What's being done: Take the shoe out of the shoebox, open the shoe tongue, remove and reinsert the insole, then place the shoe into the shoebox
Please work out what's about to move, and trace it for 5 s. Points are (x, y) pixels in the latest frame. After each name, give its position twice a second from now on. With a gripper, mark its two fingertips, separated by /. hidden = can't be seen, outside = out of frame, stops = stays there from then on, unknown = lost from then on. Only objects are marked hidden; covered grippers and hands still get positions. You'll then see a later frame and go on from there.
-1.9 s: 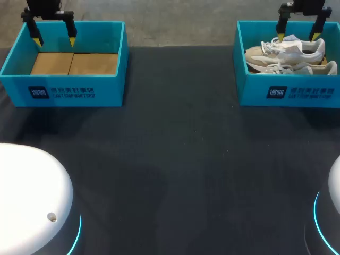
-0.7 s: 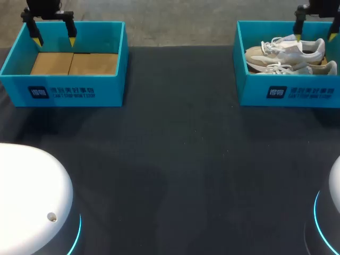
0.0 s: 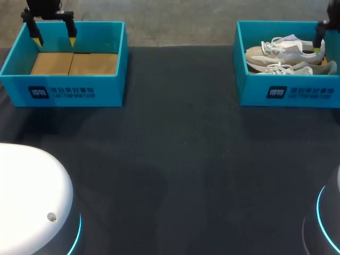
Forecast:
white sneaker: (292, 75) (292, 75) (292, 75) (292, 75) (293, 71) (295, 62) (299, 46) (302, 34) (296, 35) (291, 36) (269, 53)
robot's right gripper: (318, 54)/outside (323, 64)/outside (323, 70)/outside (323, 76)/(338, 76) (330, 79)/(334, 79) (336, 69)/(339, 69) outside outside outside outside (321, 54)/(325, 53)

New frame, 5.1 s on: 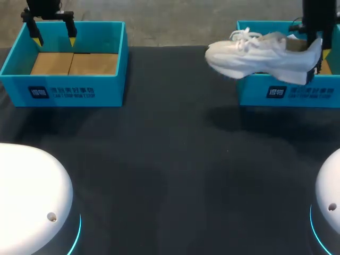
white sneaker: (265, 57) (229, 95) (201, 128) (179, 138) (175, 145) (180, 156) (178, 159) stops
robot's right gripper: (316, 59)/(321, 59) (286, 94)/(290, 93) (259, 124)/(264, 123) (236, 130)/(241, 129) (229, 139)/(233, 138) (229, 149)/(232, 148) (226, 155)/(230, 154) (217, 149)/(238, 145) (211, 128)/(240, 117) (219, 130)/(241, 112) (225, 132)/(239, 111)

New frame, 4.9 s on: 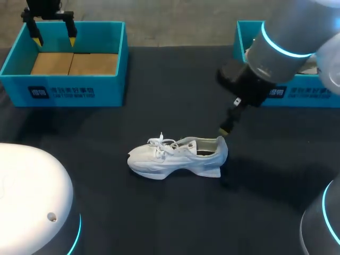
robot's right gripper: (224, 132)/(239, 111) (226, 140)/(238, 117) (244, 146)/(245, 121) (261, 146)/(258, 123) (271, 155)/(268, 131) (270, 157)/(268, 133) (270, 157)/(268, 133) (266, 160)/(264, 135) (249, 169)/(249, 145) (231, 169)/(231, 145) (218, 171)/(220, 148)

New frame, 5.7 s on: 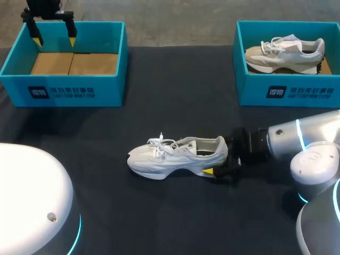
robot's left gripper: (44, 44)/(71, 44) (44, 44)/(71, 44) (44, 44)/(71, 44) (49, 42)/(77, 42) (75, 44)/(104, 45) (91, 53)/(121, 52) (118, 66)/(147, 66) (147, 85)/(176, 88) (156, 93)/(184, 98) (157, 94)/(186, 99) (163, 114)/(192, 120)

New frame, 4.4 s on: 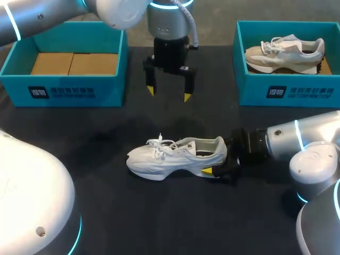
robot's left gripper: (156, 93)/(184, 98) (162, 109)/(191, 114) (171, 126)/(199, 132) (179, 133)/(206, 140) (175, 141)/(202, 149) (168, 146)/(195, 153) (154, 143)/(183, 149) (156, 140)/(175, 143) (166, 141)/(167, 141) (146, 150)/(147, 150) (135, 154)/(137, 154)

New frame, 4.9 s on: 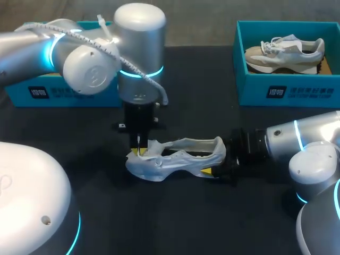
robot's left gripper: (137, 153)/(139, 153) (129, 156)/(134, 156) (124, 149)/(151, 149) (136, 126)/(164, 132) (151, 117)/(172, 131) (179, 117)/(185, 131) (191, 136)/(192, 137) (191, 151)/(191, 151) (195, 153)/(195, 153) (195, 153)/(195, 153) (195, 156)/(195, 156)

